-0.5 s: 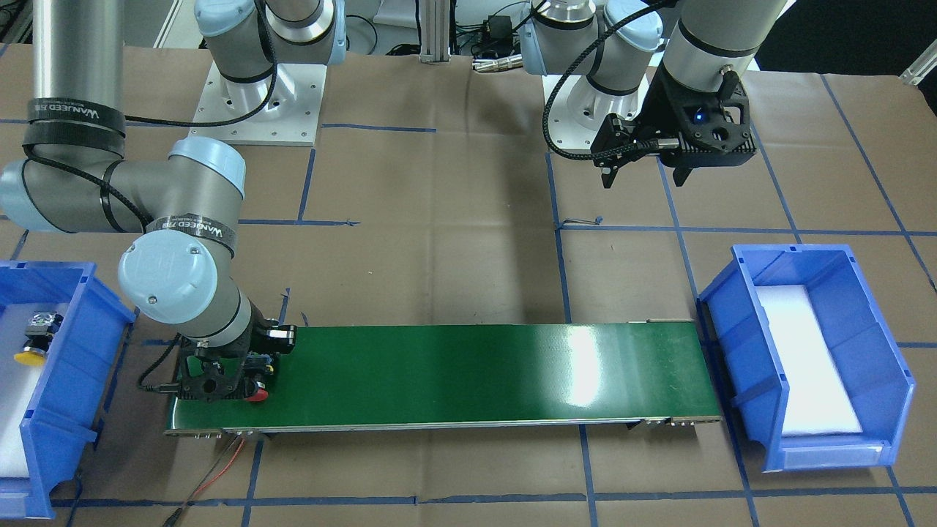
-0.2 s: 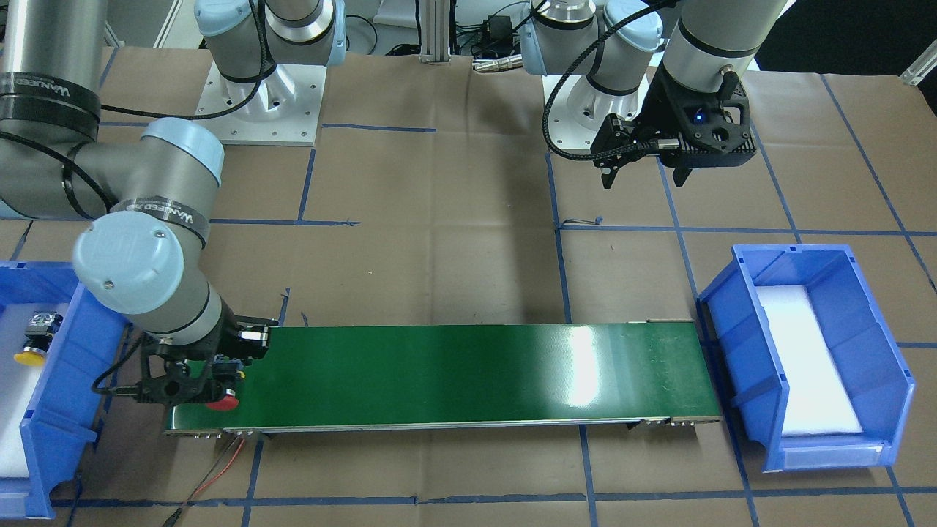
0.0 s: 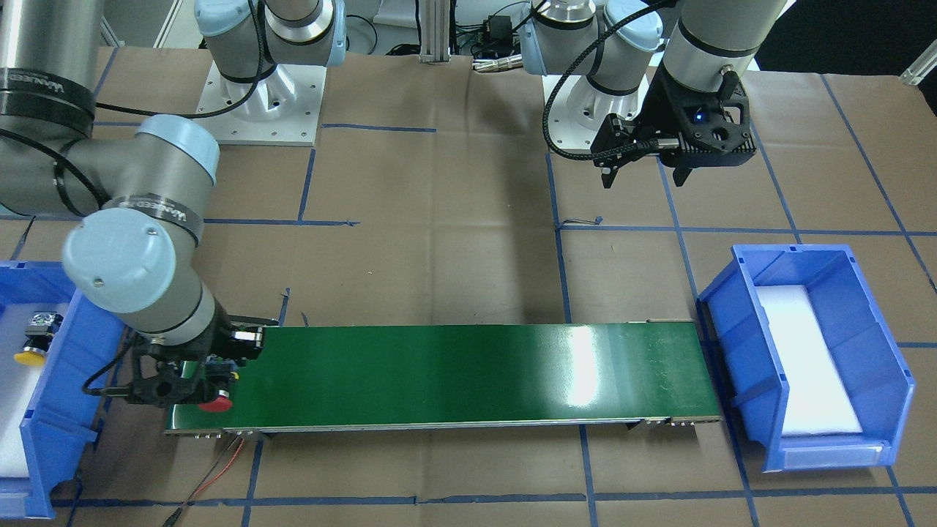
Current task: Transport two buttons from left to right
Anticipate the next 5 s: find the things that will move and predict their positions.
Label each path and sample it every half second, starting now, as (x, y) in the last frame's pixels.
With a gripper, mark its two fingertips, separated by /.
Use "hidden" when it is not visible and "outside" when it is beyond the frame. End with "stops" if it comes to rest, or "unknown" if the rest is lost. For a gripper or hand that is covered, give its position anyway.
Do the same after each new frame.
red push button: (217, 386) hidden hidden hidden hidden (1, 408) (6, 413) stops
robot's right gripper: (219, 358)/(188, 357) (53, 354)/(16, 354) outside outside (4, 384)/outside (15, 388)/outside (25, 393)/outside (33, 397)/outside outside (11, 292)/outside (202, 179)/(116, 179)

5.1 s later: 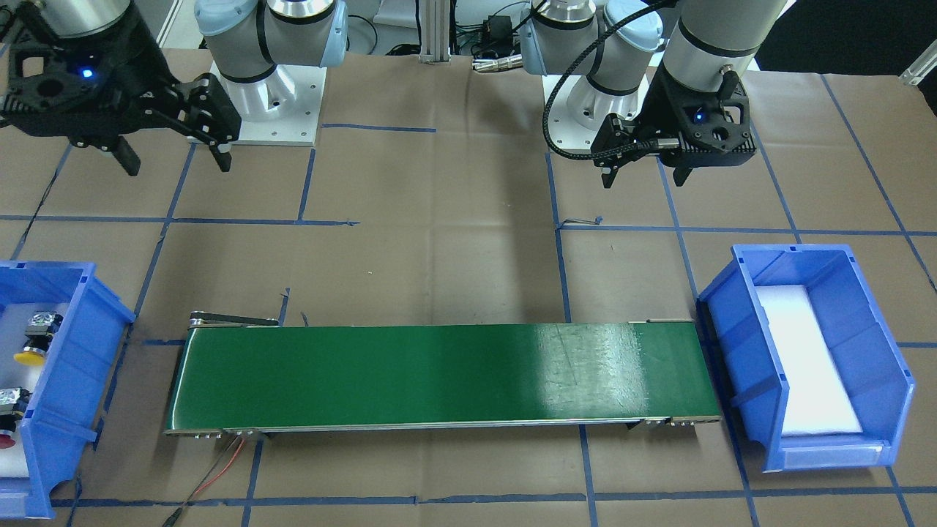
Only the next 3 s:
robot's right gripper: (227, 165)/(142, 167) (267, 161)/(194, 165) stops

